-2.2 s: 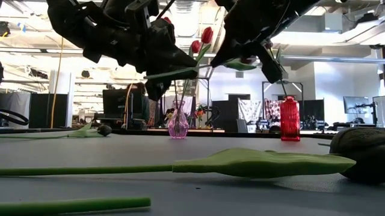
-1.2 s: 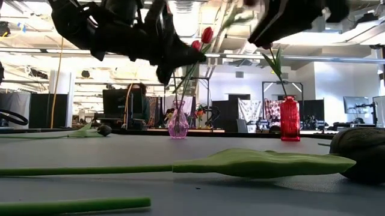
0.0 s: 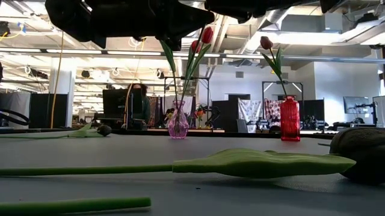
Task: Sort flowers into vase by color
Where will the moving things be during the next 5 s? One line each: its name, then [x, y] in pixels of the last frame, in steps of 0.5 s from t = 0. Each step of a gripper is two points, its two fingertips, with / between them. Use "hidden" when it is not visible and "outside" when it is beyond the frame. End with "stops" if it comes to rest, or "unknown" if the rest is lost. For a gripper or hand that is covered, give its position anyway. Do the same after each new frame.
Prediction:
dusky mauve tulip: [203, 25] [222, 21] [269, 19] [298, 27] [297, 35] [293, 45] [289, 54] [287, 69] [285, 80] stops
robot's left gripper: [212, 16]/[212, 16] [213, 20]/[213, 20] [204, 46]/[207, 42] [203, 52]/[206, 47] [202, 56]/[205, 51] [201, 60]/[204, 56] [201, 60]/[204, 56] [200, 64]/[202, 60] [161, 97]/[160, 93] [124, 79]/[104, 67] outside
robot's right gripper: [207, 4]/[206, 9] [210, 10]/[210, 10] [272, 19]/[272, 19] [297, 37]/[297, 37] [292, 50]/[292, 50] [287, 60]/[288, 60] [285, 67]/[286, 67] [292, 76]/[299, 77] [296, 67]/[306, 72] [293, 50]/[298, 63] [292, 20]/[291, 42]

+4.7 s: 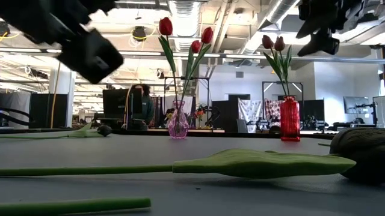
dusky mauve tulip: [66, 206] [66, 206] [66, 206] [67, 206] [70, 195] [89, 143] [107, 91] [132, 61] [152, 53] [155, 52] [153, 48]
robot's left gripper: [81, 66]/[48, 41] outside outside outside outside outside [140, 54]/[140, 54] [183, 61]/[183, 61] [191, 57]/[191, 57] [191, 61]/[191, 61] [190, 61]/[190, 61]
robot's right gripper: [296, 40]/[299, 57] [291, 17]/[289, 40] [290, 9]/[285, 37] [298, 5]/[290, 35] [296, 5]/[289, 35] [290, 4]/[281, 32] [267, 24]/[255, 29] [255, 57]/[241, 45] [225, 73]/[217, 55] [219, 74]/[214, 61] [216, 67]/[214, 62]

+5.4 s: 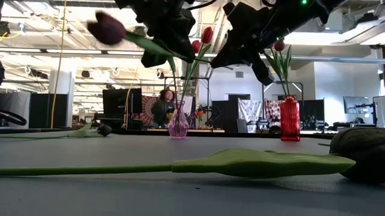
dusky mauve tulip: [152, 45] [214, 15] [273, 12] [275, 25] [280, 33] [284, 40] [280, 47] [279, 52] [279, 57] [279, 63] [276, 74]
robot's left gripper: [191, 60]/[192, 59] [187, 47]/[192, 38] [188, 25]/[190, 17] [188, 18]/[188, 6] [189, 11]/outside [189, 11]/outside [188, 9]/outside [188, 10]/outside [187, 14]/[186, 0] stops
robot's right gripper: [213, 65]/[213, 65] [237, 55]/[237, 55] [271, 24]/[271, 24] [276, 45]/[276, 45] [284, 59]/[284, 59] [283, 67]/[283, 67] [280, 72]/[281, 72] [282, 78]/[282, 78] stops

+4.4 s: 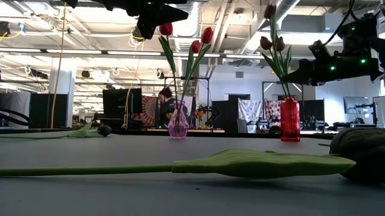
dusky mauve tulip: [279, 61] [277, 72] [276, 78] stops
tulip with dark green leaves: [355, 146] [355, 146] [355, 146] [355, 146] [355, 146] [355, 146] [355, 146] [354, 146] [352, 146] hidden [363, 48]
robot's left gripper: [187, 14]/[186, 0] [187, 14]/outside [185, 19]/[183, 5] [185, 20]/[182, 7] [181, 21]/[177, 7] [175, 28]/[168, 14] [176, 28]/[169, 14] [177, 32]/[172, 19] [179, 34]/[176, 22] [181, 29]/[178, 16] [181, 29]/[178, 17]
robot's right gripper: [281, 78]/[283, 79] [280, 78]/[284, 79] [279, 84]/[284, 85] [282, 90]/[286, 89] [290, 73]/[292, 73] [313, 49]/[304, 53] [376, 65]/[341, 65] outside/[364, 134] outside/[383, 164] [375, 142]/[374, 141] [374, 22]/[373, 22]

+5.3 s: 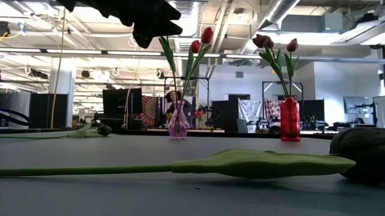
robot's left gripper: [181, 30]/[178, 17] [181, 30]/[179, 17] [181, 30]/[179, 17] [181, 29]/[179, 16] [181, 30]/[180, 16] [181, 30]/[180, 16] [184, 20]/[181, 4] [184, 19]/[182, 3] [186, 13]/outside outside [227, 4]/outside

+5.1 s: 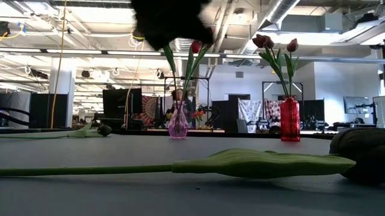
black tulip: [220, 164] [220, 164] [221, 163] [224, 90] [214, 25] hidden hidden hidden hidden hidden hidden
robot's left gripper: [211, 30]/outside [165, 151]/[151, 153] [153, 195]/[150, 198] [223, 73]/[223, 73] outside outside outside outside stops

